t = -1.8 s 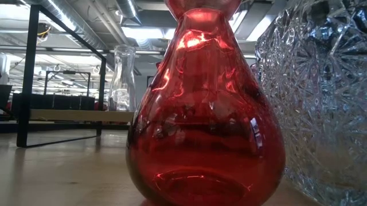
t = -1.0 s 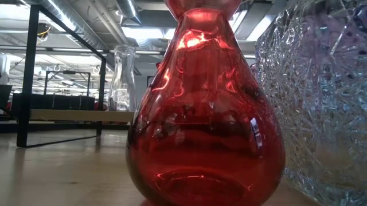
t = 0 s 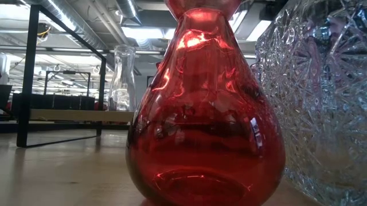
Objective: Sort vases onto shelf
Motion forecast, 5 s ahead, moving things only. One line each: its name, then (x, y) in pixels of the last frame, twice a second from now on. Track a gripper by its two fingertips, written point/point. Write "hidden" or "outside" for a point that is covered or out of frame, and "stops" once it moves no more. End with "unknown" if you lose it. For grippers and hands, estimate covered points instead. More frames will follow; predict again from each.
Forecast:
wide purple ribbed vase: (307, 69) (303, 77) (300, 85) (298, 88) stops
robot's right gripper: (303, 38)/(302, 38) (299, 43)/(298, 43) (306, 57)/(306, 57) (299, 59)/(298, 59) (293, 59)/(293, 59) (292, 60)/(284, 60) (295, 60)/(287, 60) (299, 58)/(291, 59) (289, 43)/(282, 44) outside (239, 1)/(242, 3)

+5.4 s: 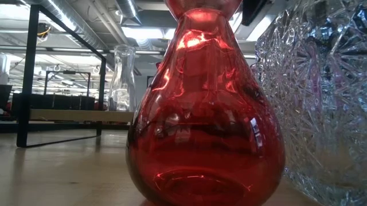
square clear textured vase: hidden hidden hidden hidden hidden hidden hidden hidden (105, 32) (111, 59) (108, 74)
robot's left gripper: outside outside outside outside outside outside outside outside (98, 12)/(97, 11) (115, 41)/(115, 40) (106, 59)/(105, 58)
robot's right gripper: (245, 17)/(247, 18) (242, 25)/(245, 24) (240, 25)/(243, 24) (239, 25)/(242, 24) (238, 25)/(241, 24) (238, 25)/(241, 25) (236, 25)/(239, 24) (236, 25)/(238, 24) (241, 27)/(244, 26) stops

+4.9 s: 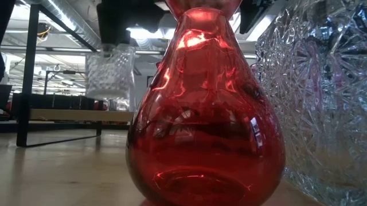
square clear textured vase: (108, 73) (107, 78) (107, 80) (103, 86) (93, 86) (93, 86) (93, 86) (93, 86) (97, 86) (105, 87) (109, 88)
robot's left gripper: (107, 55)/(107, 55) (105, 65)/(105, 64) (105, 66)/(105, 64) (105, 68)/(105, 66) (102, 57)/(102, 54) (95, 41)/(95, 38) (96, 47)/(96, 47) (95, 62)/(95, 62) (99, 67)/(99, 67) (109, 68)/(109, 68) (110, 67)/(110, 67)

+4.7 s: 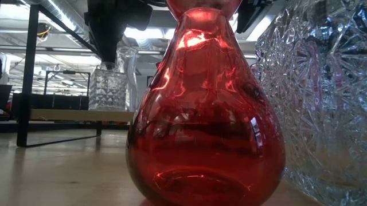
robot's left gripper: (111, 69)/(111, 69) (112, 64)/(112, 64) (114, 32)/(114, 32) outside outside outside outside outside outside outside outside
robot's right gripper: (240, 26)/(243, 25) (240, 26)/(243, 25) (240, 26)/(243, 26) (237, 26)/(240, 25) (243, 16)/(245, 16) (259, 3)/(260, 3) outside outside outside outside outside

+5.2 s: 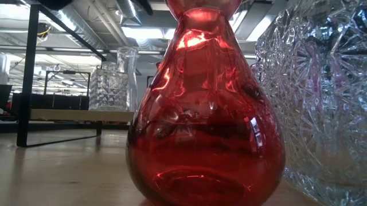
red round glass vase: (205, 103) (217, 95) (228, 87) (204, 64) (173, 44) (167, 47) (167, 66) (162, 78) (158, 81) stops
starburst cut crystal vase: (321, 100) (324, 100) (328, 100) (341, 96) (354, 92) stops
robot's left gripper: (146, 4)/outside (164, 31)/(203, 4) (171, 6)/(176, 3) outside (176, 11)/(177, 11) (166, 20)/(167, 19) (165, 40)/(166, 40) (159, 53)/(161, 52) (158, 57)/(161, 56) stops

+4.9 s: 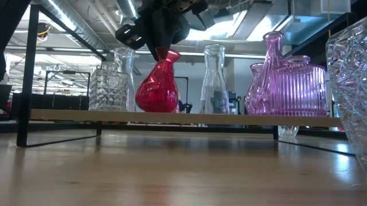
red round glass vase: (158, 82) (159, 82) (158, 83) (152, 84) (148, 84) (148, 84) (148, 84) (154, 84) (161, 84) stops
robot's left gripper: (158, 59)/(162, 57) (158, 59)/(162, 57) (159, 58)/(162, 56) (157, 50)/(163, 46) (151, 46)/(157, 43) (152, 53)/(154, 52) (151, 55)/(151, 55) (157, 63)/(157, 63) (164, 63)/(165, 63) (161, 62)/(161, 62) (163, 43)/(164, 43)

